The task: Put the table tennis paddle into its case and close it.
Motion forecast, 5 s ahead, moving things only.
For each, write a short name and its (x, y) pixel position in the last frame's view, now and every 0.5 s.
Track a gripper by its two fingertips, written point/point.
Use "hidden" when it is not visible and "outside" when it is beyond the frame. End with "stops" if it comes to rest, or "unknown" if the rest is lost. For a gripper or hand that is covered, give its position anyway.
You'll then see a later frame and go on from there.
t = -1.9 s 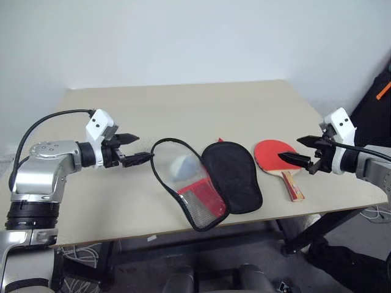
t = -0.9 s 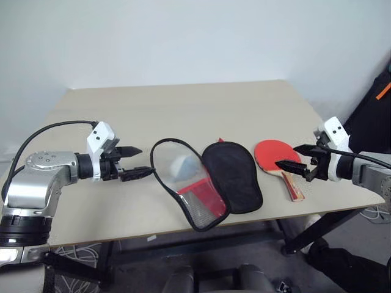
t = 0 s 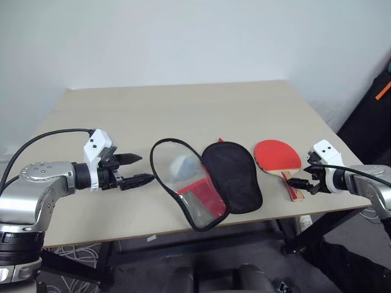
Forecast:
red table tennis paddle: (280, 163) (280, 163) (279, 163) (259, 140) (232, 154) (228, 165) (228, 167) stops
black and red paddle case: (206, 181) (206, 181) (206, 181) (206, 181) (206, 181) (206, 181) (206, 181) (206, 181) (207, 181) (220, 174) (232, 175)
left gripper: (156, 177)/(143, 158) (158, 174)/(144, 156) (159, 171)/(146, 153) (159, 171)/(146, 153) (159, 172)/(145, 154) (159, 174)/(145, 156) (158, 175)/(145, 156) (155, 178)/(141, 161) (163, 181)/(154, 171) (201, 173)/(195, 168) (230, 176)/(226, 170)
right gripper: (286, 181)/(303, 170) (282, 181)/(298, 173) (284, 181)/(293, 176) (262, 161)/(269, 157) (236, 174)/(243, 170) (234, 183)/(241, 179) (226, 182)/(241, 176) (236, 158)/(254, 152) (259, 131)/(279, 125) (271, 116)/(292, 111) (274, 108)/(297, 102)

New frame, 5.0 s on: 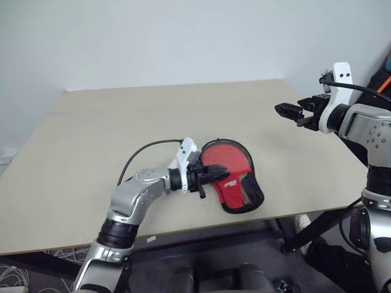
red table tennis paddle: (230, 169) (230, 169) (231, 169) (234, 170) (236, 170) (234, 171) (236, 181) (240, 194) stops
black and red paddle case: (232, 175) (233, 175) (233, 175) (236, 176) (238, 176) (236, 178) (239, 188) (244, 202) stops
left gripper: (230, 173)/(227, 168) (228, 209)/(216, 197) (234, 209)/(223, 204) (241, 200)/(233, 197) (240, 197)/(232, 195) (231, 201)/(226, 199) (232, 214)/(227, 212) (241, 232)/(235, 227) (242, 222)/(235, 212) (241, 209)/(234, 195) (239, 206)/(233, 198)
right gripper: (274, 107)/(297, 101) (269, 115)/(291, 110) (267, 118)/(289, 114) (264, 119)/(286, 115) (262, 120)/(283, 116) (260, 120)/(281, 116) (256, 120)/(277, 117) (252, 124)/(273, 120) (247, 123)/(268, 119) (242, 123)/(262, 118) (232, 120)/(251, 113)

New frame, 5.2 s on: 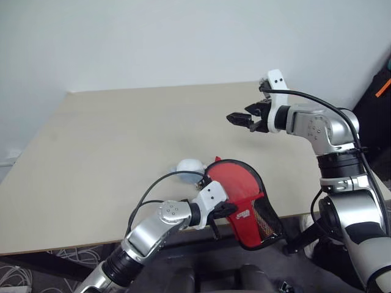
red table tennis paddle: (238, 195) (238, 195) (239, 194) (239, 193) (239, 193) (238, 191) (238, 190) (239, 190) (240, 189) (242, 189) (244, 189)
black and red paddle case: (243, 203) (243, 203) (243, 201) (243, 201) (243, 200) (242, 198) (242, 197) (242, 196) (244, 196) (245, 195) (248, 196)
blue and white plush keychain: (189, 171) (189, 171) (191, 171) (190, 170) (189, 169) (187, 167) (199, 150) (217, 138) (244, 139) (266, 149) (284, 165)
left gripper: (238, 208)/(232, 208) (243, 206)/(237, 207) (249, 201)/(243, 203) (249, 200)/(243, 202) (248, 199)/(242, 201) (247, 198)/(241, 200) (247, 196)/(241, 198) (248, 195)/(242, 197) (249, 194)/(243, 196) (250, 193)/(244, 195) (249, 189)/(244, 192)
right gripper: (226, 117)/(244, 109) (189, 152)/(199, 135) (182, 161)/(191, 144) (184, 170)/(192, 153) (186, 176)/(193, 160) (186, 168)/(191, 160) (197, 155)/(200, 147) (213, 145)/(215, 137) (240, 145)/(240, 136) (264, 153)/(264, 145) (283, 165)/(285, 158)

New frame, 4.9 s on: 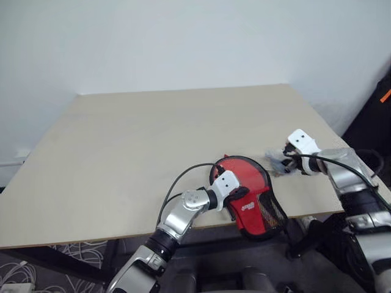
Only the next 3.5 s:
blue and white plush keychain: (282, 162) (291, 174) (288, 187) (294, 201) (303, 222) (297, 243) (275, 216) (320, 227)
left gripper: (249, 190)/(244, 192) (248, 188)/(243, 190) (248, 186)/(243, 188) (249, 186)/(243, 188) (249, 186)/(243, 188) (248, 186)/(243, 188) (241, 191)/(232, 178) (192, 168)/(178, 147)
right gripper: (281, 162)/(283, 156) (291, 175)/(295, 169) (287, 188)/(293, 182) (294, 205)/(301, 197) (307, 226)/(311, 215) (304, 250)/(307, 236) (279, 219)/(280, 190) (250, 178)/(259, 156)

